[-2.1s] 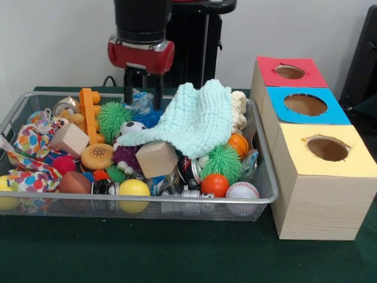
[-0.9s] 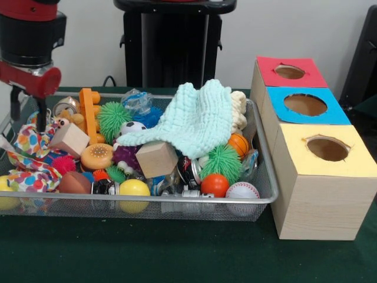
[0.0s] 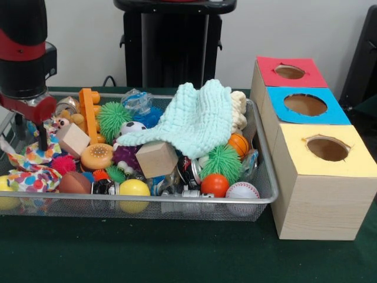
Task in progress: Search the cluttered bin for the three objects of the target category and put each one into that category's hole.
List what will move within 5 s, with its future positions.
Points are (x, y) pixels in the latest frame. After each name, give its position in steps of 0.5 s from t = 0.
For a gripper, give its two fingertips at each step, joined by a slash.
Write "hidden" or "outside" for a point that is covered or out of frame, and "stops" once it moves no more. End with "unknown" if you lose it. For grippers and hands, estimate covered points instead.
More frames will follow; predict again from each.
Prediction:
polka dot tissue paper: (40, 145) (44, 146) (45, 146) (48, 140) (55, 137) (68, 125) (123, 108) (169, 92) (233, 74) (288, 71) (319, 69)
wooden cube: (71, 140) (71, 140) (71, 140) (71, 140) (69, 140) (67, 146) (67, 151) stops
gripper: (35, 148)/(18, 140) (40, 151)/(24, 144) (37, 150)/(37, 150) (42, 146)/(42, 146) (51, 120)/(51, 120) (79, 93)/(79, 93) (134, 66)/(134, 66) (196, 42)/(196, 42) (259, 17)/(259, 17) (331, 8)/(331, 8) (376, 4)/(376, 4)

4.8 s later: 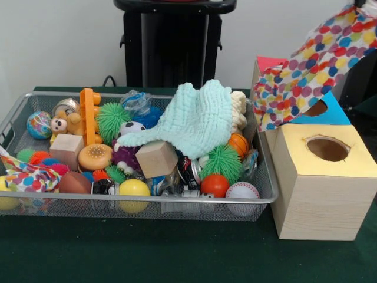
polka dot tissue paper: (315, 69) (323, 70) (326, 85) (324, 109) (327, 120) (330, 123) (332, 127) (332, 126) (333, 131) (339, 152) (339, 152)
gripper: (360, 5)/(360, 5) outside (371, 34)/(371, 34) (320, 93)/(320, 93) (316, 108)/(316, 108) (333, 112)/(333, 112) (342, 126)/(341, 126) (348, 129)/(318, 129) (352, 120)/(322, 120) (361, 93)/(328, 94) (346, 88)/(326, 89)

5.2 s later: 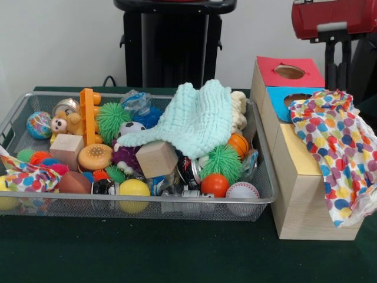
gripper: (332, 89)/(332, 89) (323, 91)/(323, 91) (323, 97)/(323, 97) (330, 97)/(330, 97) (322, 110)/(322, 110) (308, 134)/(308, 134) (317, 134)/(317, 134) (324, 131)/(324, 131) (321, 140)/(321, 140) (320, 158)/(320, 158) (321, 165)/(321, 165)

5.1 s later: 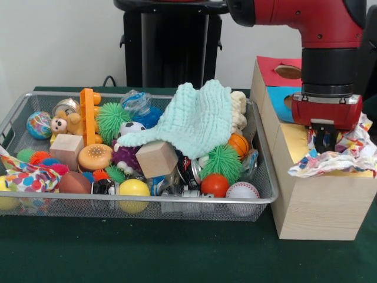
polka dot tissue paper: (337, 149) (336, 149) (331, 147) (329, 143) (329, 140) (329, 140) (329, 140) (328, 141) (327, 147) (324, 155) (323, 153)
gripper: (321, 165)/(321, 165) (317, 170)/(317, 170) (310, 170)/(310, 170) (313, 145)/(313, 145) (311, 84)/(311, 84) (300, 100)/(300, 100) (322, 138)/(322, 138) (341, 139)/(341, 139) (323, 167)/(323, 167) (318, 175)/(318, 175) (317, 175)/(317, 175)

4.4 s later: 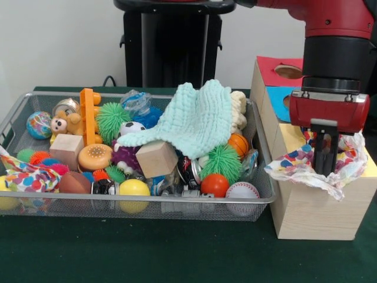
polka dot tissue paper: (324, 156) (323, 153) (321, 147) (320, 136) (330, 136) (336, 137) (337, 136) (336, 132) stops
gripper: (318, 174)/(318, 174) (317, 175)/(317, 175) (309, 164)/(309, 164) (306, 149)/(306, 149) (319, 152)/(319, 152) (328, 165)/(328, 165) (324, 165)/(324, 165) (316, 143)/(316, 143) (311, 114)/(311, 114) (306, 104)/(306, 104) (315, 99)/(315, 99)

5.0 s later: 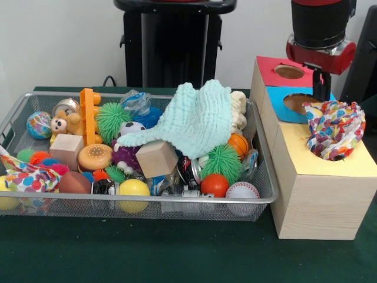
polka dot tissue paper: (335, 129) (335, 129) (335, 129) (335, 129) (336, 130) (336, 130) (332, 130) (326, 129) (329, 137) (335, 146) (333, 146)
gripper: (315, 99)/(315, 99) (334, 85)/(334, 85) (336, 85)/(336, 85) (334, 102)/(334, 102) (336, 117)/(336, 117) (337, 118)/(337, 118) (331, 118)/(331, 118) (318, 118)/(318, 118) (309, 138)/(309, 138) (321, 160)/(321, 160) (324, 157)/(324, 157)

